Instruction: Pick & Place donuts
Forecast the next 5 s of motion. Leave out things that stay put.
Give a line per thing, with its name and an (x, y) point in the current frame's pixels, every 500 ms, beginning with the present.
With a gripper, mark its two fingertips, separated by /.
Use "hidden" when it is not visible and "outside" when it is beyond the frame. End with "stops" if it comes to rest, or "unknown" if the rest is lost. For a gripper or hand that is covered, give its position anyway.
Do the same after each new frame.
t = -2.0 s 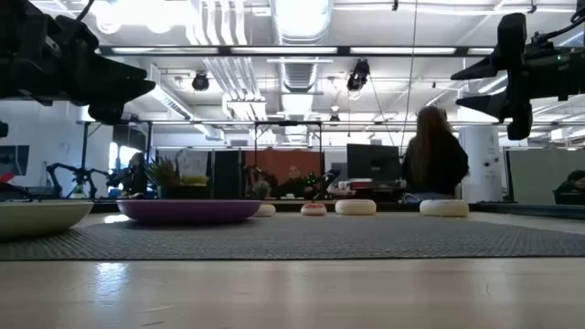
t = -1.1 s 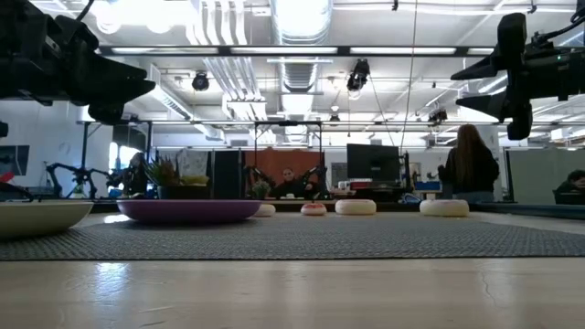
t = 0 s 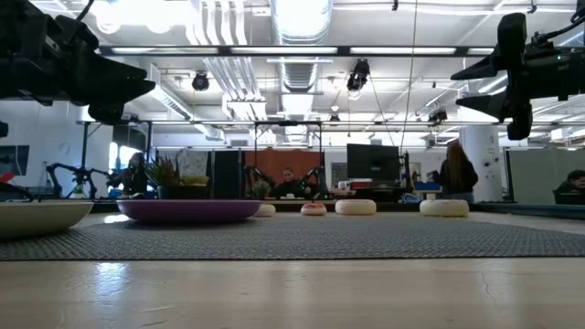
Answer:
robot's right gripper: (450, 80)/(455, 101) (450, 77)/(451, 101) (451, 75)/(452, 99) (453, 77)/(455, 100) (449, 81)/(452, 105) (423, 117)/(436, 137) (437, 145)/(459, 152) (447, 192)/(468, 194) (448, 199)/(468, 199) (443, 211)/(462, 211) (442, 210)/(451, 210)

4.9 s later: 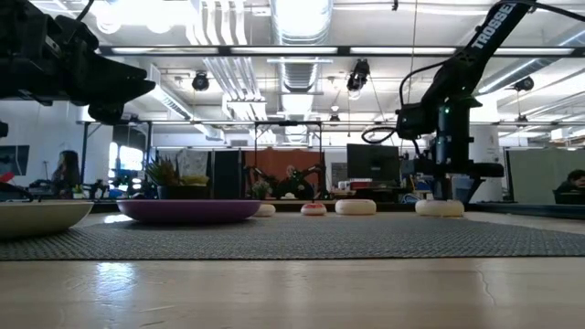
pink frosted donut: (440, 208) (420, 187) (357, 148) (285, 144) (226, 168) (220, 198) (221, 202) stops
robot's left gripper: (150, 90)/(144, 82) (150, 90)/(144, 82) (149, 92)/(144, 78) (149, 83)/(147, 66) (148, 91)/(147, 74) (145, 97)/(143, 80) (152, 106)/(152, 90) (115, 133)/(115, 121) (50, 97)/(36, 83) outside outside
robot's right gripper: (443, 215)/(457, 215) (424, 191)/(424, 191) (359, 157)/(359, 157) (283, 157)/(283, 157) (224, 180)/(224, 180) (234, 187)/(251, 191) (275, 141)/(290, 141) (330, 138)/(343, 142) (358, 146)/(371, 148) (360, 148)/(366, 149) (357, 147)/(361, 147)

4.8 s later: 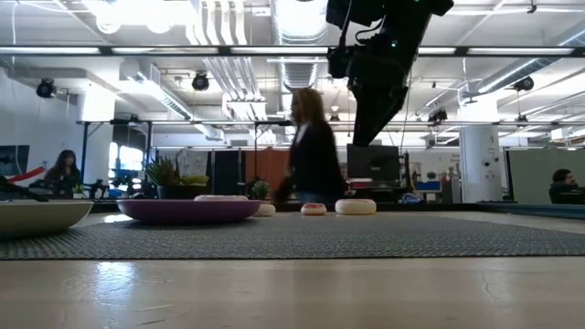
robot's left gripper: outside outside outside outside outside outside (1, 92)/outside outside outside outside outside
robot's right gripper: (357, 147)/(361, 147) (359, 149)/(363, 149) (359, 149)/(364, 150) (360, 148)/(364, 148) (393, 158)/(390, 160) (434, 142)/(407, 154) (529, 52)/(458, 110) outside/(520, 194) outside (434, 209)/(433, 210) (103, 106)/(104, 107)

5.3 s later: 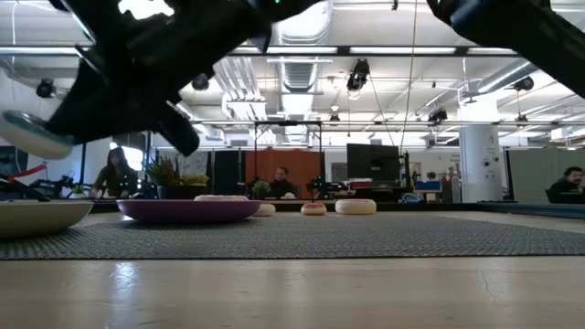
blue frosted donut: (34, 134) (59, 125) (84, 115) (89, 109) (89, 107) (71, 126) (39, 159) hidden hidden hidden hidden
robot's left gripper: outside outside (36, 93)/(42, 66) (66, 108)/(75, 77) (83, 109)/(91, 80) (82, 114)/(89, 86) (79, 117)/(80, 116) (7, 169)/(7, 169) (3, 195)/(7, 185) (15, 166)/(19, 155) (77, 114)/(82, 104)
robot's right gripper: (46, 139)/(47, 140) (45, 135)/(51, 140) (103, 114)/(108, 118) (100, 110)/(107, 115) (100, 110)/(109, 116) (97, 106)/(108, 113) (88, 91)/(115, 113) (127, 73)/(163, 105) (127, 74)/(162, 105) (187, 99)/(215, 116) (243, 146)/(263, 151)

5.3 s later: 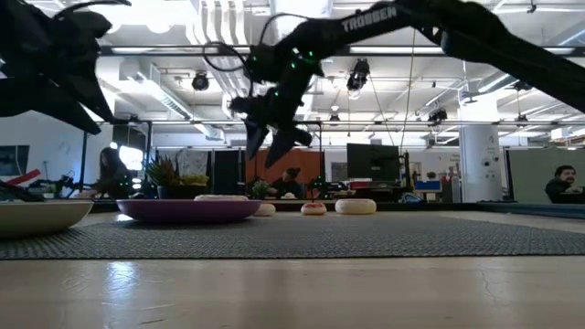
robot's left gripper: (100, 124)/(110, 115) (122, 137)/(132, 131) (188, 140)/(195, 131) (223, 162)/(229, 156) (230, 180)/(232, 179) (230, 194)/(230, 193) (229, 207)/(229, 206) (229, 197)/(229, 197) (185, 136)/(185, 136) (27, 166)/(27, 166) (33, 191)/(33, 191)
robot's right gripper: (247, 164)/(263, 170) (239, 174)/(254, 182) (278, 113)/(292, 122) (295, 111)/(310, 117) (324, 99)/(339, 105) (338, 93)/(356, 102) (337, 92)/(355, 101) (338, 92)/(355, 101) (330, 89)/(346, 98) (324, 86)/(339, 96) (323, 87)/(338, 96)

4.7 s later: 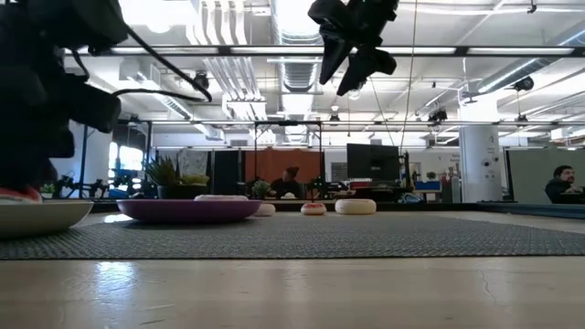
red frosted donut: (9, 199) (22, 199) hidden hidden hidden hidden hidden hidden hidden hidden hidden
small pale donut: (261, 210) (261, 210) (261, 210) (261, 210) (261, 210) (261, 210) (261, 210) (263, 210) (265, 210) (266, 207) (268, 188)
robot's left gripper: (21, 196)/(21, 196) (46, 183)/(46, 183) (46, 191)/(43, 187) (89, 154)/(85, 152) (227, 158)/(232, 152) (254, 181)/(260, 178) (254, 201)/(259, 198) (263, 199)/(263, 199) (261, 199)/(263, 198) (259, 201)/(265, 199) (265, 202)/(266, 202)
robot's right gripper: (322, 86)/(337, 95) (324, 90)/(339, 99) (326, 94)/(341, 102) (327, 94)/(341, 103) (345, 92)/(359, 100) (353, 84)/(367, 91) (359, 96)/(374, 103) (354, 96)/(369, 103) stops

